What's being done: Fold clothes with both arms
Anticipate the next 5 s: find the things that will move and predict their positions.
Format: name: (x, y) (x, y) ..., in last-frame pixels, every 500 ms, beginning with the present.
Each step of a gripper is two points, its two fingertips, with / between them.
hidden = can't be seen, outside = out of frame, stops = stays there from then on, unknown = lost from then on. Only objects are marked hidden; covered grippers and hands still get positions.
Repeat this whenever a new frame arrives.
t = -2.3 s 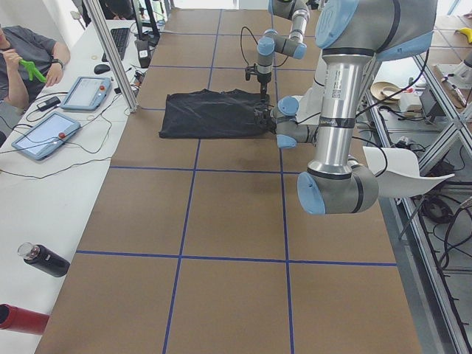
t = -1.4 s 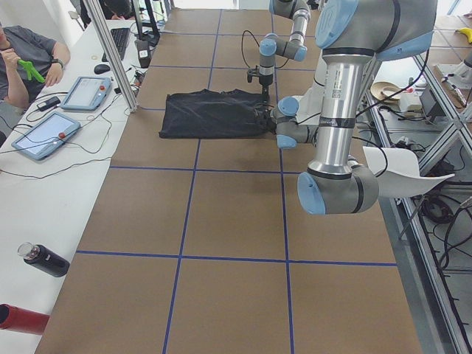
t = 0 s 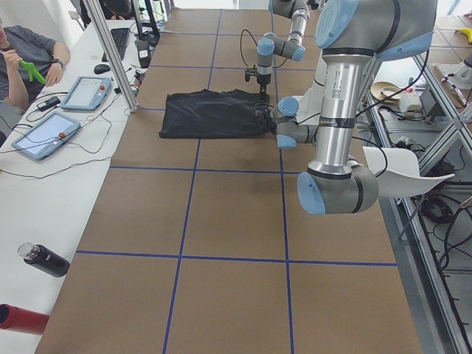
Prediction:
black T-shirt: (215, 115) (215, 115) (215, 115) (215, 115) (218, 113) (227, 113) (236, 113) (231, 114) (222, 114) (216, 114) (213, 114)
robot's left gripper: (266, 126)/(266, 126) (266, 126)/(266, 126) (266, 127)/(266, 126) (266, 125)/(266, 124) (268, 120)/(268, 119) (284, 116)/(284, 116) (294, 114)/(293, 114) (276, 105)/(276, 104) (240, 99)/(240, 98) (206, 108)/(206, 108) (195, 113)/(195, 113)
robot's right gripper: (263, 104)/(263, 96) (263, 104)/(263, 98) (263, 102)/(263, 102) (262, 99)/(262, 99) (268, 92)/(268, 92) (280, 92)/(280, 92) (287, 90)/(287, 90) (274, 85)/(274, 85) (246, 83)/(247, 83) (217, 86)/(217, 86) (202, 91)/(202, 91)

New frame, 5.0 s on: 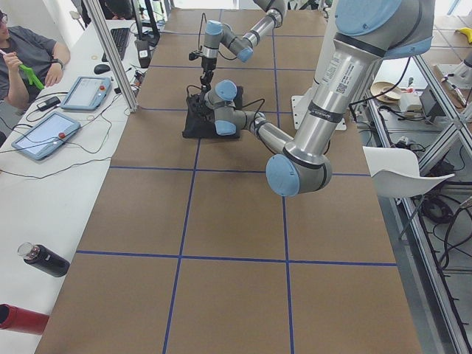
robot's left gripper: (195, 113)/(195, 113) (192, 112)/(192, 111) (191, 113)/(190, 110) (193, 118)/(188, 102) (191, 125)/(188, 106) (178, 158)/(181, 138) (166, 188)/(174, 169) (163, 216)/(173, 197) (156, 255)/(170, 234) (172, 259)/(186, 236) (195, 253)/(204, 228)
robot's right gripper: (202, 91)/(202, 91) (195, 85)/(195, 85) (193, 85)/(194, 84) (189, 84)/(196, 80) (191, 74)/(196, 68) (198, 48)/(200, 41) (205, 34)/(206, 27) (216, 27)/(216, 19) (226, 20)/(225, 12) (231, 15)/(231, 10) (236, 10)/(236, 5)

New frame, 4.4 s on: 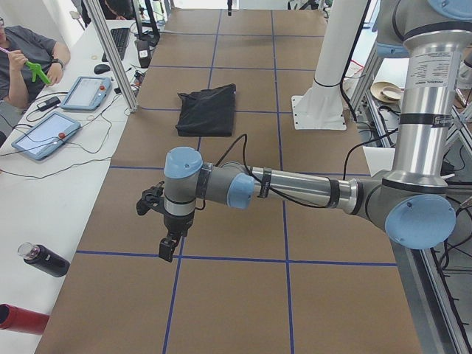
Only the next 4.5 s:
robot's left gripper: (169, 259)/(183, 236) (193, 253)/(202, 228) (200, 254)/(209, 229) (199, 252)/(208, 227) (200, 252)/(206, 226) stops
robot's right gripper: (230, 16)/(230, 10) (236, 11)/(236, 6) (238, 6)/(237, 0) (243, 7)/(242, 2) stops

